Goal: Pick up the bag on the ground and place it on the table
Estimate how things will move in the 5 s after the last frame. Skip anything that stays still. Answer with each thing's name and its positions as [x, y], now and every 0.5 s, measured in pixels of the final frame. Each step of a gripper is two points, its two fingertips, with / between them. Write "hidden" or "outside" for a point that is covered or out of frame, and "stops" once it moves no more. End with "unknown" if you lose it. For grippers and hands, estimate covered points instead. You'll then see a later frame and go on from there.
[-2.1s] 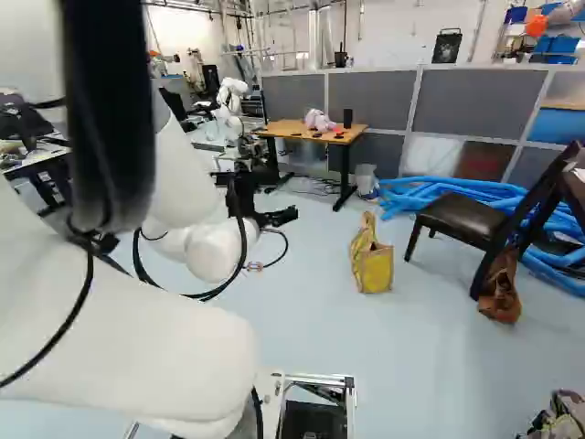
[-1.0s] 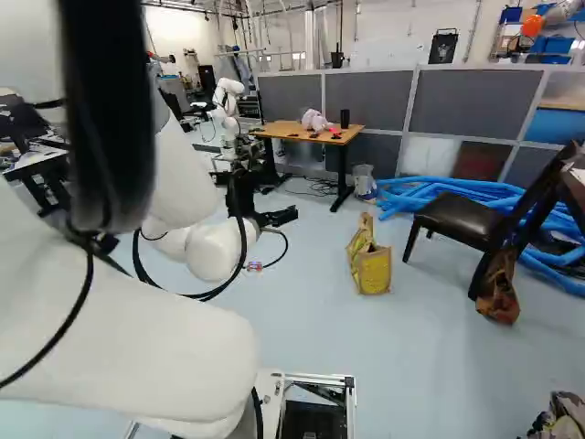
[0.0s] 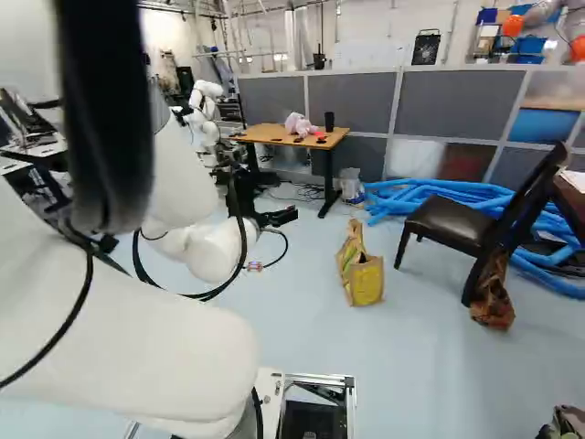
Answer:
burlap tote bag with yellow print: [360, 271] [332, 272] [320, 281] [318, 290] [317, 300] [316, 308] stops
black robot gripper: [217, 177]/[271, 176] [217, 177]/[271, 176] [217, 177]/[271, 176] [217, 177]/[271, 176] [217, 177]/[271, 176] [217, 177]/[271, 176] [218, 176]/[272, 174] [223, 172]/[275, 170] [230, 170]/[280, 169] [239, 171]/[285, 170] [247, 175]/[291, 174]

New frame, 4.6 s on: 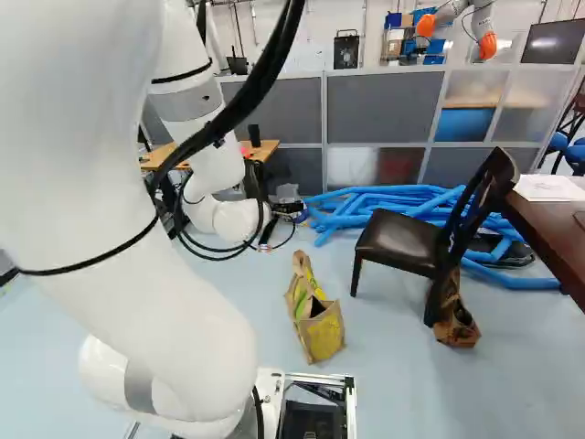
black robot gripper: [240, 171]/[286, 170] [249, 176]/[292, 175] [258, 180]/[298, 180] [266, 186]/[303, 186] [272, 192]/[308, 192] [278, 199]/[312, 200] [282, 206]/[314, 207] [285, 213]/[316, 214] [288, 221]/[318, 222] [291, 228]/[320, 229] [294, 238]/[321, 239]

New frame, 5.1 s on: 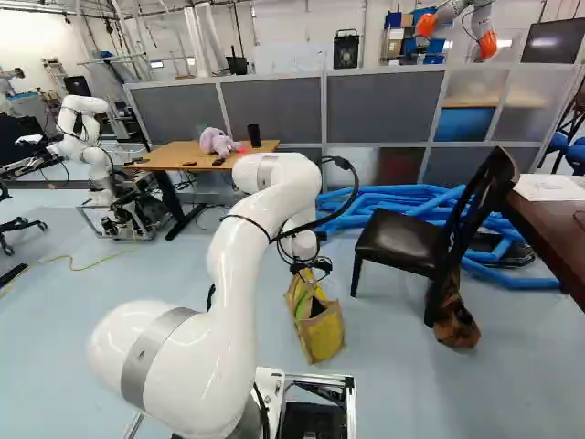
black robot gripper: [294, 241]/[322, 241] [295, 260]/[322, 260] [296, 276]/[322, 276] [297, 292]/[322, 292] [299, 305]/[322, 305] [303, 304]/[318, 304] [308, 303]/[314, 303] [308, 301]/[314, 301] [308, 296]/[313, 296] [307, 290]/[312, 290] [306, 284]/[311, 284]

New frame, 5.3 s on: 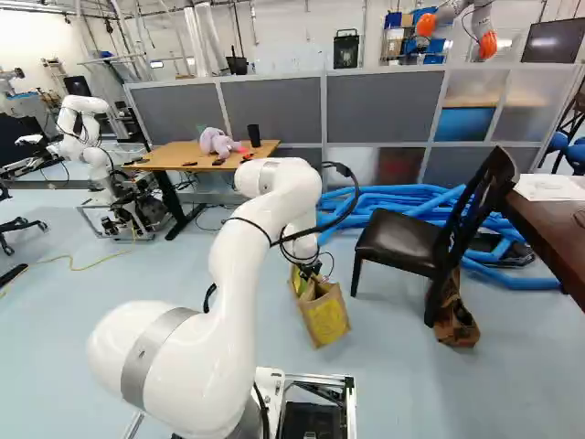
burlap tote bag with yellow print: [319, 305] [318, 301] [316, 297] [315, 294] [314, 292] [313, 289] [310, 285] [309, 281] [307, 276] [304, 272] [303, 266]
black robot gripper: [305, 281]/[311, 281] [303, 275]/[309, 275] [302, 270]/[307, 270] [300, 265]/[305, 265] [298, 261]/[303, 261] [296, 256]/[302, 256] [293, 251]/[299, 251] [291, 246]/[296, 246] [288, 240]/[294, 240] [285, 233]/[291, 233] [282, 227]/[287, 227]

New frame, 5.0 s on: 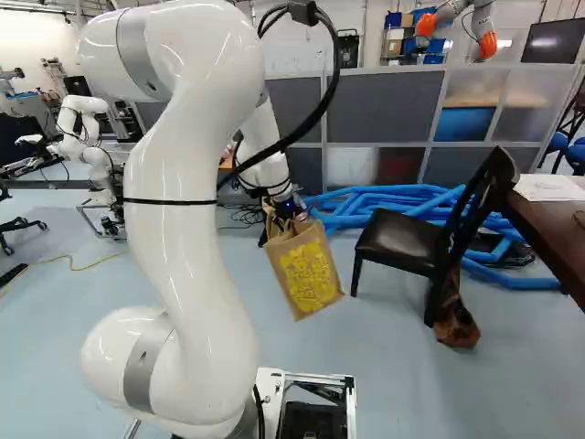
burlap tote bag with yellow print: [303, 266] [301, 261] [295, 253] [290, 246] [287, 241] [282, 235] [276, 227] [271, 218] [266, 208] [262, 198] [258, 188]
black robot gripper: [282, 227]/[287, 227] [278, 219]/[283, 219] [273, 211]/[278, 211] [268, 203]/[273, 203] [263, 196]/[269, 196] [258, 189]/[264, 189] [253, 180]/[259, 180] [247, 170]/[253, 170] [241, 160]/[247, 160] [235, 149]/[242, 149] [230, 136]/[236, 136]

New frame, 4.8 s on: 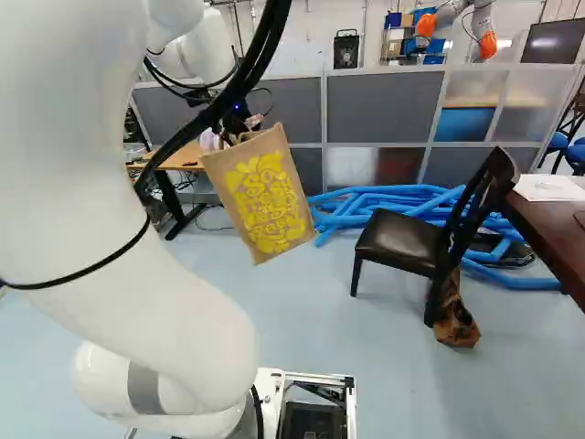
burlap tote bag with yellow print: [260, 192] [255, 181] [253, 176] stops
black robot gripper: [232, 142]/[239, 142] [227, 128]/[233, 128] [225, 123]/[231, 123] stops

